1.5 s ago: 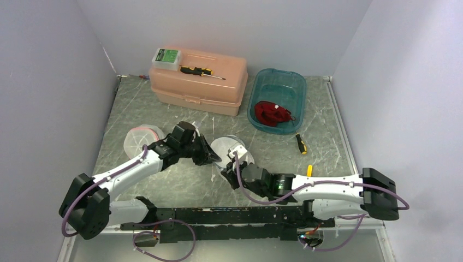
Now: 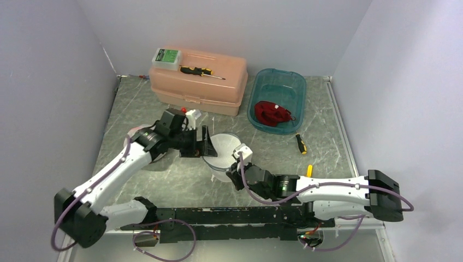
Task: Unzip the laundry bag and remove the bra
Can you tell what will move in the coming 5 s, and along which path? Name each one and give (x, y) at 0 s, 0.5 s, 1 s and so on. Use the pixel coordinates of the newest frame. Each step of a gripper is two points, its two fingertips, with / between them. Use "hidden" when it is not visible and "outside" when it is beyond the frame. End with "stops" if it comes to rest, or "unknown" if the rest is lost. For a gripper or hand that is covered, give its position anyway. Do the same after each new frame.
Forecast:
robot's left gripper: (200, 156)/(217, 155) (200, 168)/(215, 160) (213, 162)/(217, 158) (218, 159)/(218, 159) (218, 157)/(218, 157) (207, 160)/(221, 152) (191, 152)/(208, 147) (205, 145)/(214, 143) (208, 144)/(208, 144) (212, 136)/(212, 136) (222, 137)/(222, 137)
robot's right gripper: (227, 172)/(227, 172) (214, 173)/(215, 172) (214, 174)/(215, 174) (227, 172)/(227, 172) (240, 171)/(241, 171) (232, 177)/(250, 166) (237, 163)/(255, 157) (240, 164)/(256, 158) (239, 166)/(256, 160) (242, 162)/(260, 156) (249, 143)/(265, 143)

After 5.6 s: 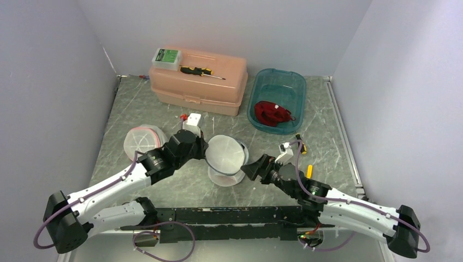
white mesh laundry bag with grey zipper: (226, 160) (221, 156) (213, 150) (207, 168) (218, 165) (224, 162) (223, 160) (224, 160) (228, 161) (231, 162) (238, 164)
robot's left gripper: (207, 144)/(207, 144) (208, 144)/(208, 144) (192, 141)/(194, 141) (150, 131)/(170, 127) (168, 144)/(188, 143) (174, 150)/(195, 150) (195, 154)/(212, 154) (199, 156)/(206, 154) (208, 146)/(208, 146) (233, 141)/(233, 141) (256, 157)/(265, 166)
robot's right gripper: (242, 166)/(254, 168) (235, 161)/(242, 166) (223, 151)/(223, 151) (213, 164)/(213, 164) (233, 164)/(233, 164) (237, 163)/(253, 155) (245, 173)/(259, 168) (242, 169)/(255, 163) (245, 165)/(259, 159) (262, 150)/(278, 146) (278, 144)/(296, 145)

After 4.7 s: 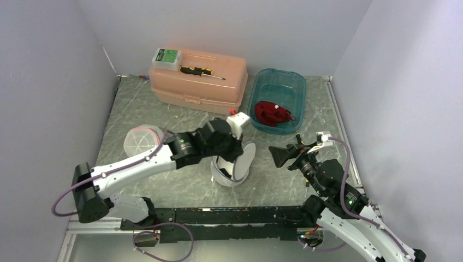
white mesh laundry bag with grey zipper: (233, 164) (240, 164) (240, 164) (240, 163) (233, 157) (222, 149) (223, 157) (223, 159) stops
white bra with black straps: (228, 165) hidden (229, 156) (229, 156) (225, 154) (220, 145) (221, 155) (221, 158) (221, 160) stops
robot's left gripper: (242, 151)/(243, 152) (253, 155)/(268, 173) (206, 133)/(226, 138) (211, 140)/(225, 142) (213, 149)/(213, 149) (204, 140)/(204, 140) (204, 155)/(204, 155) (207, 158)/(207, 158) (201, 161)/(201, 161) (204, 160)/(204, 160) (208, 155)/(208, 155)
robot's right gripper: (270, 146)/(287, 144) (279, 145)/(297, 146) (254, 157)/(269, 156) (239, 159)/(251, 159) (239, 149)/(239, 149) (236, 136)/(236, 136) (235, 163)/(245, 156) (219, 166)/(224, 162) (229, 181)/(234, 177) (222, 163)/(232, 156) (220, 147)/(230, 145)

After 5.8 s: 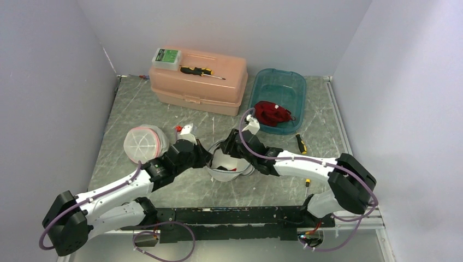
white mesh laundry bag with grey zipper: (229, 161) (228, 161) (228, 162) (229, 163) (233, 166) (236, 166) stops
white bra with black straps: (226, 160) (226, 160) (227, 162) (228, 164) (230, 167) (233, 166) (234, 168) (236, 168) (236, 168) (238, 161) (241, 149)
bright red bra: (229, 166) hidden hidden hidden (232, 173) (234, 173) (235, 173) (236, 173) (234, 172) (232, 171) (232, 169)
robot's left gripper: (212, 155)/(212, 155) (213, 157)/(213, 157) (212, 158)/(212, 158) (208, 159)/(208, 159) (213, 162)/(213, 162) (218, 160)/(218, 160) (221, 164)/(221, 164) (223, 167)/(223, 167) (222, 164)/(222, 164) (219, 164)/(219, 164) (216, 164)/(217, 164)
robot's right gripper: (221, 145)/(228, 147) (216, 144)/(225, 147) (214, 144)/(217, 145) (225, 149)/(225, 149) (238, 163)/(239, 162) (231, 162)/(243, 163) (229, 163)/(242, 167) (227, 165)/(236, 168) (236, 164)/(236, 164) (233, 166)/(233, 166) (234, 157)/(234, 156)

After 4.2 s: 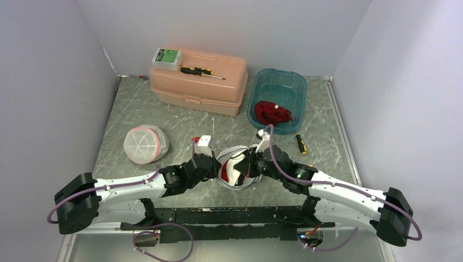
white bra with black straps: (237, 168) (239, 155) (242, 143) (274, 109) (308, 87) (312, 76) (300, 67) (301, 58) (287, 70) (276, 85) (277, 86)
robot's left gripper: (220, 164)/(220, 164) (218, 165)/(218, 165) (216, 162)/(217, 162) (211, 161)/(223, 161) (200, 157)/(218, 155) (189, 159)/(207, 155) (188, 159)/(208, 156) (191, 158)/(211, 154) (192, 160)/(212, 156) (193, 163)/(213, 159) (192, 164)/(212, 160)
robot's right gripper: (235, 166)/(236, 166) (231, 165)/(231, 165) (242, 145)/(242, 144) (270, 110)/(270, 110) (289, 86)/(289, 86) (299, 74)/(299, 74) (284, 69)/(284, 69) (280, 64)/(280, 64) (277, 58)/(277, 58) (274, 86)/(275, 86) (263, 74)/(279, 77)

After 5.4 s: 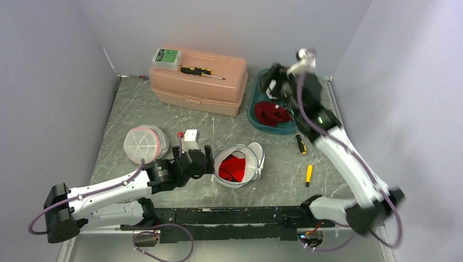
robot's left gripper: (193, 161)/(213, 160) (204, 156)/(223, 160) (210, 158)/(224, 160) (220, 159)/(226, 160) (223, 162)/(223, 162) (213, 151)/(213, 151) (209, 164)/(209, 164) (214, 163)/(214, 163) (210, 168)/(210, 168) (210, 173)/(210, 173) (207, 174)/(217, 175)
robot's right gripper: (259, 76)/(276, 79) (247, 160)/(260, 158) (253, 159)/(267, 157) (257, 166)/(271, 166) (257, 170)/(258, 170) (252, 155)/(253, 155) (256, 166)/(268, 163) (234, 161)/(238, 159) (224, 174)/(230, 170) (225, 174)/(237, 167) (223, 174)/(236, 166)

